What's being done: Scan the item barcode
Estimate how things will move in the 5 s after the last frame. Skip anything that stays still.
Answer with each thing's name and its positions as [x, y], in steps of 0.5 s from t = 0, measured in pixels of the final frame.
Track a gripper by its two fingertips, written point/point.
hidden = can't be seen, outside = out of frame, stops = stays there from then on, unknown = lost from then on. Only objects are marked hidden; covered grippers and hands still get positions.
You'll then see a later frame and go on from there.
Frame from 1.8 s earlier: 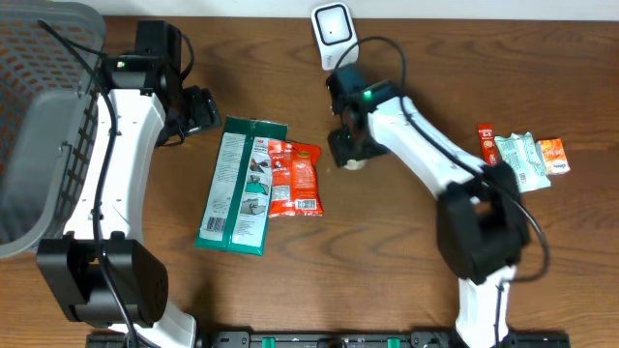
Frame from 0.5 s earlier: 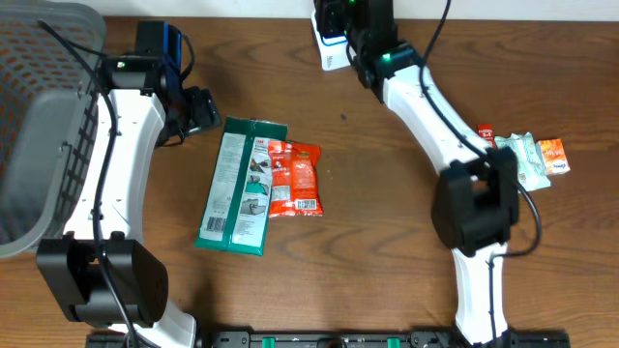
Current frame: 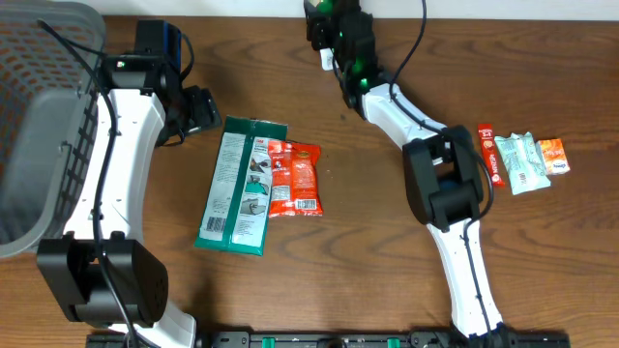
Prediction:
small jar with green lid: [321, 6] [335, 7] [335, 7] hidden [397, 23] hidden [468, 171] [469, 173] [475, 176] [482, 179] [484, 180]
robot's right gripper: [310, 4]/[336, 1] [323, 3]/[349, 1] [322, 3]/outside outside [399, 78]/[433, 76] [424, 131]/[456, 131] [444, 162]/[472, 167] [451, 169]/[484, 178] [451, 172]/[487, 181] [472, 175]/[500, 181] [467, 177]/[500, 184]

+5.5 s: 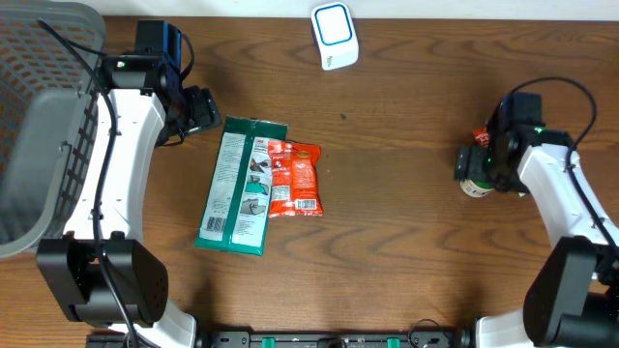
robot's left gripper: [170, 131]/[210, 118] [170, 131]/[210, 118] [170, 131]/[210, 118] [170, 131]/[210, 118] [176, 135]/[215, 121] [243, 168]/[244, 168] [278, 183]/[279, 183] [278, 186]/[280, 186] stops
robot's right gripper: [460, 173]/[503, 182] [420, 132]/[460, 137] [326, 159]/[364, 146] [293, 167]/[330, 151] [310, 162]/[343, 153] [317, 157]/[348, 151] [314, 171]/[333, 169] [307, 175]/[324, 172] [303, 177]/[320, 175] [297, 181]/[312, 178] [295, 184]/[301, 182]

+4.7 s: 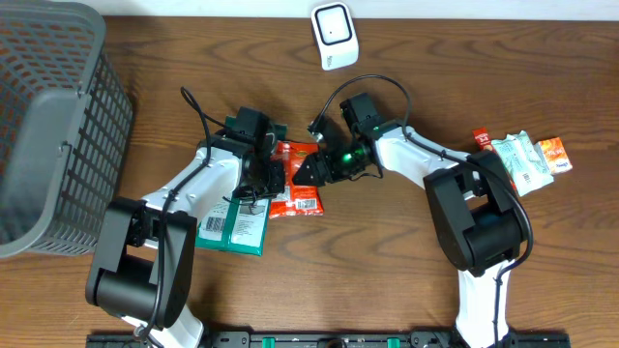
red snack pouch: [294, 179] [294, 179] [308, 174] [316, 174] [318, 175] [319, 175] [327, 170] [337, 164] [339, 163] [338, 159] [340, 106]
robot's left gripper: [277, 189]/[279, 189] [277, 190]/[278, 189] [278, 183]/[293, 181] [296, 189]/[304, 189] [297, 193]/[304, 192] [296, 186]/[305, 186] [213, 180]/[223, 177] [195, 208]/[201, 205] [209, 211]/[212, 210] [207, 193]/[211, 192] [187, 149]/[205, 145]
robot's right gripper: [293, 181]/[308, 178] [295, 184]/[300, 183] [312, 180]/[316, 180] [314, 179]/[323, 179] [310, 175]/[322, 174] [314, 175]/[316, 175] [331, 167]/[334, 166] [337, 164]/[339, 164] [339, 163]/[341, 163] [337, 161]/[339, 160] [341, 107]/[344, 106]

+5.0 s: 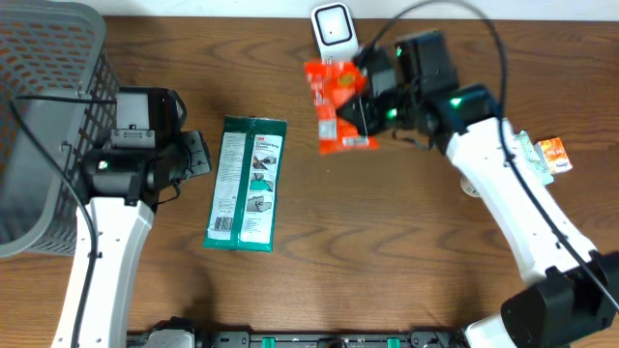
red snack pouch: [340, 106] [333, 66] [326, 25] hidden [321, 8] [329, 5] hidden [319, 10] [319, 12] [321, 14] [324, 13]
robot's left gripper: [187, 149]/[205, 145] [175, 152]/[217, 143] stops
robot's right gripper: [341, 107]/[344, 106] [347, 36]/[351, 34] outside outside [320, 5]/[323, 3] [324, 3]/[327, 1] outside outside [315, 15]/[317, 13] [315, 19]/[318, 17] [316, 21]/[318, 19]

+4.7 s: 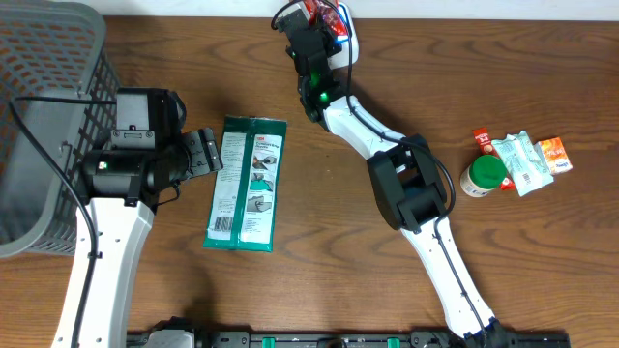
red snack pouch: [323, 14] [325, 13] [327, 13] [329, 13] hidden [409, 102] [403, 146] [403, 146] [408, 148] [425, 159] [426, 159]
robot's right gripper: [315, 20]/[318, 19] [317, 22]/[320, 20] [318, 21]/[321, 20] [324, 14]/[326, 13] [375, 22]/[379, 20] [409, 113]/[412, 113] [406, 154]/[406, 154] [392, 140]/[400, 140] [394, 150]/[401, 149] [411, 159]/[418, 158] [373, 137]/[403, 135]

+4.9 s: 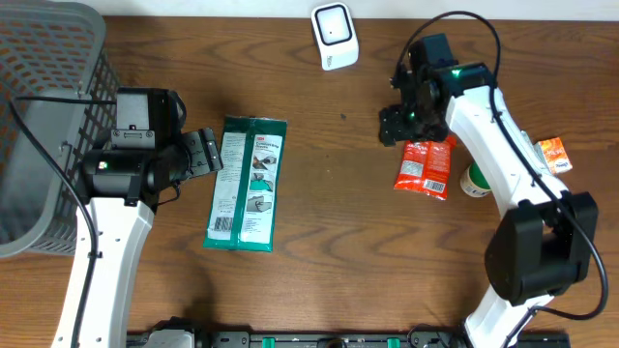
green and white 3M gloves pack: [246, 184] [246, 184] [246, 184] [246, 184] [246, 184] [257, 181] [292, 181] [303, 181] stops
robot's left gripper: [175, 153]/[217, 143] [174, 141]/[217, 132] [187, 172]/[216, 166] [209, 178]/[212, 178] [216, 194]/[218, 193] [226, 191]/[228, 191] [267, 191]/[269, 191] [273, 190]/[275, 190] stops
robot's right gripper: [381, 137]/[412, 134] [345, 155]/[373, 150] [324, 166]/[351, 159] [305, 168]/[333, 162] [293, 180]/[318, 177] [293, 187]/[316, 186] [297, 192]/[320, 193] [325, 183]/[347, 187] [309, 196]/[325, 200] [308, 194]/[319, 196] [300, 200]/[310, 200]

